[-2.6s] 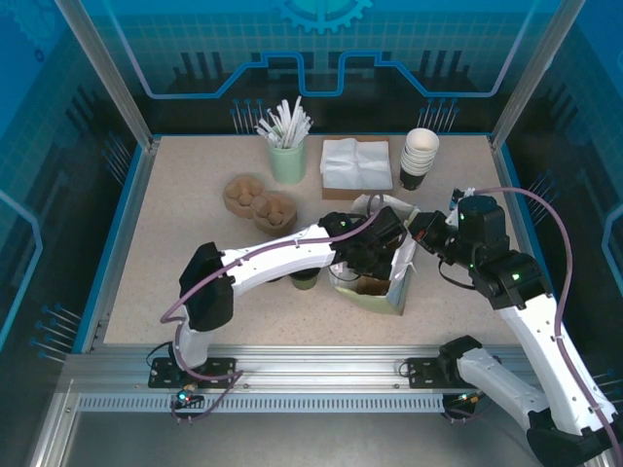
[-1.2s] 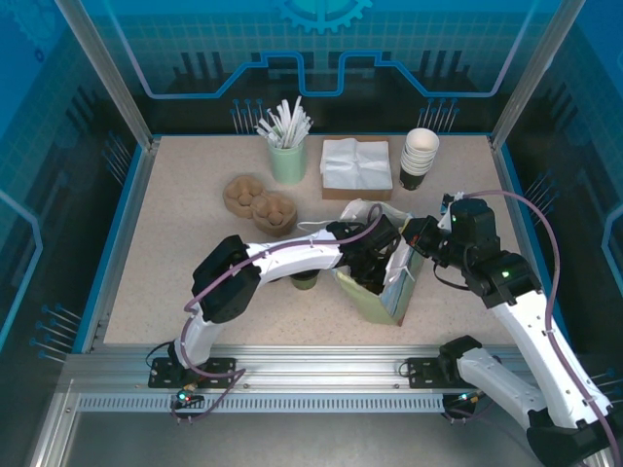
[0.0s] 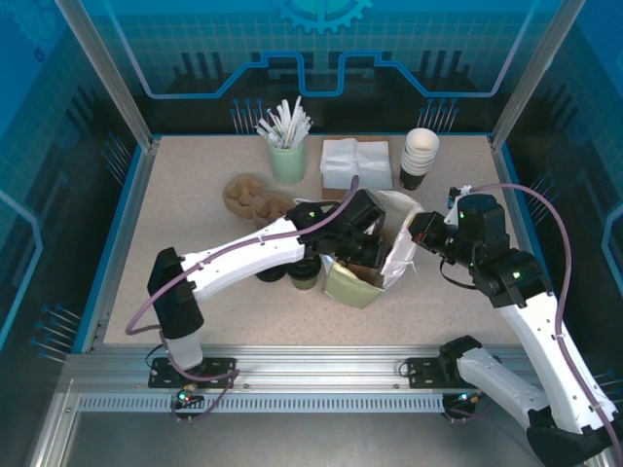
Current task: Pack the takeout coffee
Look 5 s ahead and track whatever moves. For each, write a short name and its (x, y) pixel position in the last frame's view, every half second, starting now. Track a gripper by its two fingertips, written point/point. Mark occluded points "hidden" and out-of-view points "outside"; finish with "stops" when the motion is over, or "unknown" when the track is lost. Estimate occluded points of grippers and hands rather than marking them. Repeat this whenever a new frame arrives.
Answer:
green and white paper bag: (371, 250) (374, 254) (378, 259) (377, 258) (377, 257) (378, 255) (385, 248) stops
brown pulp cup carrier: (371, 257) (377, 261) (384, 266) (378, 265) (373, 265) (371, 265) (381, 265) stops
robot's left gripper: (370, 256)/(385, 259) (369, 248)/(385, 251) (378, 239)/(394, 242) (359, 224)/(374, 231) (335, 212)/(352, 219) (319, 214)/(338, 219) (310, 218)/(330, 221) (291, 227)/(318, 236) (274, 248)/(307, 257) (283, 260)/(314, 268) (287, 260)/(316, 267)
robot's right gripper: (412, 222)/(413, 222) (412, 220)/(413, 220) (410, 220)/(410, 221) (409, 227)/(409, 227) (402, 230)/(402, 230) (409, 219)/(409, 219) (412, 202)/(426, 209) (409, 185)/(428, 185) (414, 185)/(435, 183) stops

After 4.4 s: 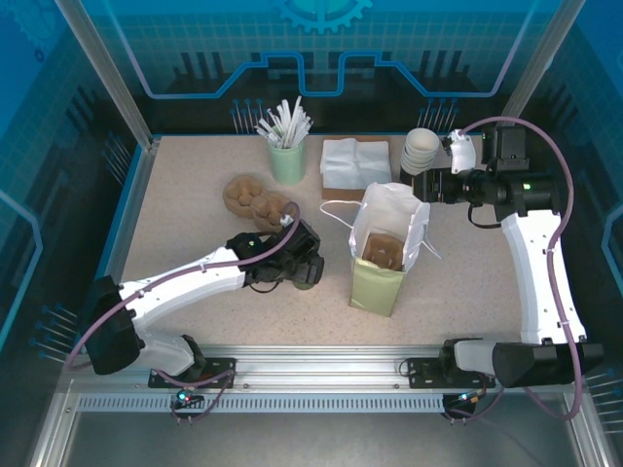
green coffee cup with black lid: (304, 269) (304, 269) (304, 269) (305, 269) (306, 269) (306, 269) (305, 266) (304, 253) (303, 239) (297, 232) (291, 224)
robot's left gripper: (282, 260)/(314, 268) (287, 260)/(316, 266) (288, 259)/(317, 266) (289, 258)/(319, 265) (290, 260)/(318, 266) (292, 260)/(317, 266) (291, 259)/(316, 265) (289, 241)/(316, 247) (280, 231)/(308, 238) (275, 225)/(303, 232) (265, 215)/(294, 223)
robot's right gripper: (415, 185)/(437, 183) (417, 183)/(438, 181) (417, 182)/(439, 181) (416, 182)/(438, 181) (417, 183)/(439, 182) (415, 184)/(436, 183) (410, 191)/(431, 185) (403, 188)/(419, 179) (398, 193)/(408, 188) (396, 188)/(396, 188) (387, 186)/(388, 186)

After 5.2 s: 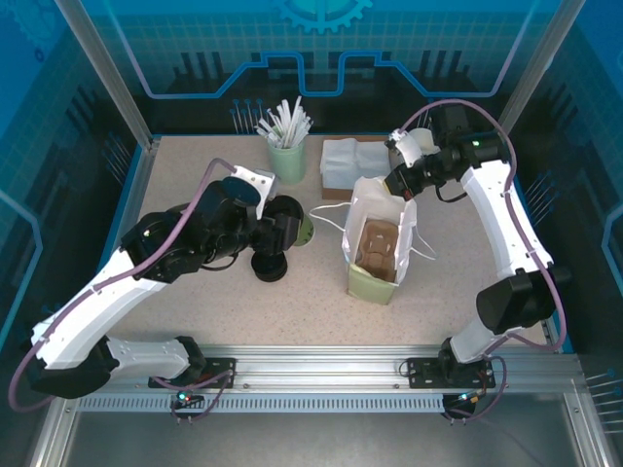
green and white paper bag: (378, 239) (362, 242) (358, 247) (354, 251) (353, 254) (349, 260) (346, 262) (338, 261) (332, 259) (326, 257) (327, 254)
brown pulp cup carrier: (376, 254) (364, 257) (359, 260) (355, 263) (352, 266) (349, 270) (345, 271) (336, 272) (331, 273) (325, 274) (324, 274)
green coffee cup with black lid: (289, 221) (291, 211) (314, 218) (334, 225) (348, 231) (356, 229) (350, 232) (343, 235) (338, 240) (332, 245) hidden
robot's left gripper: (265, 214)/(293, 223) (265, 202)/(291, 215) (280, 210)/(304, 223) (311, 211)/(334, 223) (325, 219)/(349, 231) (339, 217)/(363, 230) (328, 222)/(351, 235) (321, 228)/(343, 242) (315, 233)/(337, 246) (324, 233)/(345, 248) (321, 230)/(342, 245)
robot's right gripper: (385, 187)/(386, 186) (377, 188)/(378, 188) (369, 194)/(370, 194) (366, 194)/(366, 194) (364, 199)/(365, 199) (367, 203)/(367, 203) (363, 210)/(364, 209) (356, 207)/(357, 207) (343, 208)/(343, 208) (339, 210)/(339, 209) (337, 210)/(337, 210)

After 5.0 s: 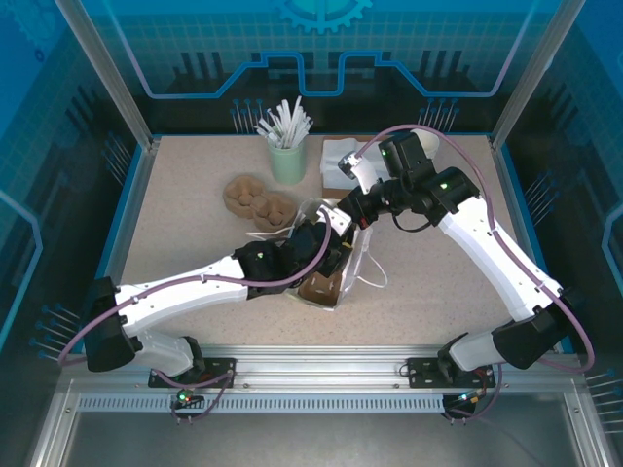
green and white paper bag: (327, 254) (326, 253) (324, 253) (322, 255) (321, 255) (320, 255) (319, 255) (317, 256) stops
robot's left gripper: (321, 230)/(342, 245) (317, 234)/(338, 248) (315, 234)/(337, 247) (313, 235)/(336, 248) (314, 234)/(336, 246) (312, 233)/(335, 246) (311, 230)/(334, 241) (310, 231)/(333, 243) (309, 234)/(331, 245) stops

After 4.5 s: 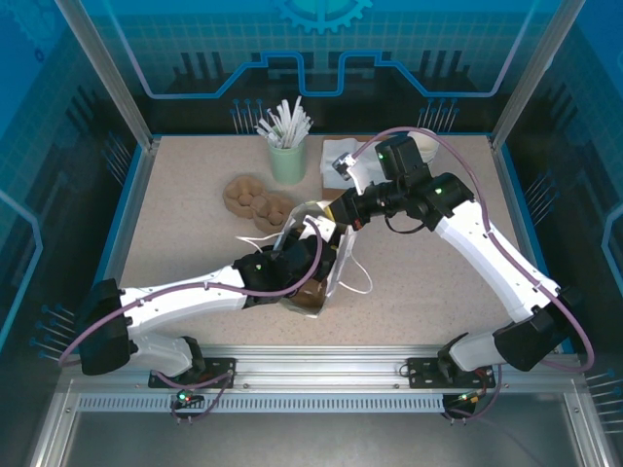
green and white paper bag: (315, 258) (314, 258) (313, 257) (315, 254) (316, 253) (317, 255) (323, 255) (328, 255) stops
brown pulp cup carrier: (313, 275) (313, 275) (314, 274) (315, 270) (315, 268) (316, 270) (322, 271) (326, 271) stops
robot's left gripper: (308, 236)/(330, 247) (307, 237)/(329, 249) (307, 237)/(330, 247) (309, 235)/(331, 245) (309, 237)/(331, 246) (311, 238)/(333, 246) (319, 238)/(341, 246) (322, 239)/(344, 246) stops
robot's right gripper: (327, 212)/(327, 211) (325, 213)/(325, 213) (324, 211)/(325, 210) (326, 203)/(327, 203) (327, 200)/(327, 200) (325, 201)/(330, 199) (331, 199)/(343, 197) (344, 174)/(360, 173) (382, 161)/(399, 166) (369, 212)/(385, 223) (366, 224)/(382, 236)

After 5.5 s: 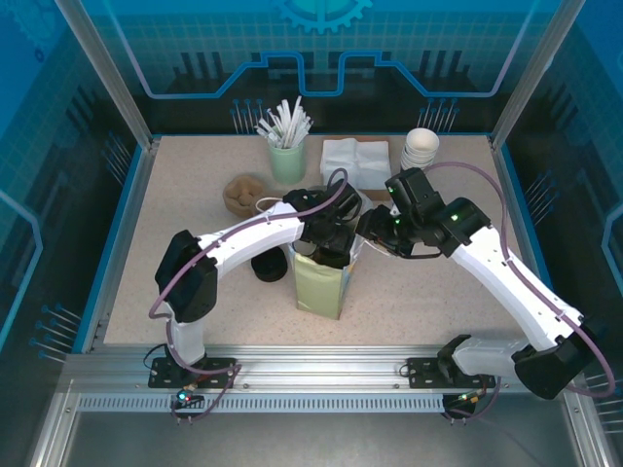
green and white paper bag: (328, 253) (332, 247) (333, 239) (332, 234) (333, 237) (335, 242) (336, 241) (335, 238) (334, 236) stops
brown pulp cup carrier: (327, 270) (328, 261) (327, 251) (326, 245) (331, 248) (341, 253) (345, 255) (343, 254) (341, 253) (337, 251) (334, 249)
green coffee cup with black lid: (332, 256) (332, 248) (329, 237) (327, 231) (334, 233) (345, 236) (348, 236) (345, 233) (342, 231) (338, 230) (332, 230)
robot's left gripper: (319, 238)/(348, 247) (315, 234)/(349, 243) (316, 227)/(351, 236) (318, 216)/(355, 222) (317, 219)/(354, 226) (319, 215)/(356, 225) (304, 184)/(343, 186) (260, 165)/(297, 160) (250, 169)/(286, 162) (253, 160)/(290, 151) (246, 147)/(283, 137)
robot's right gripper: (361, 231)/(376, 241) (367, 230)/(371, 233) (375, 228)/(376, 228) (379, 223)/(379, 223) (374, 219)/(375, 220) (373, 218)/(374, 218) (373, 227)/(374, 228) (362, 225)/(362, 225) (361, 220)/(361, 220) (366, 212)/(366, 212) (360, 213)/(360, 213)

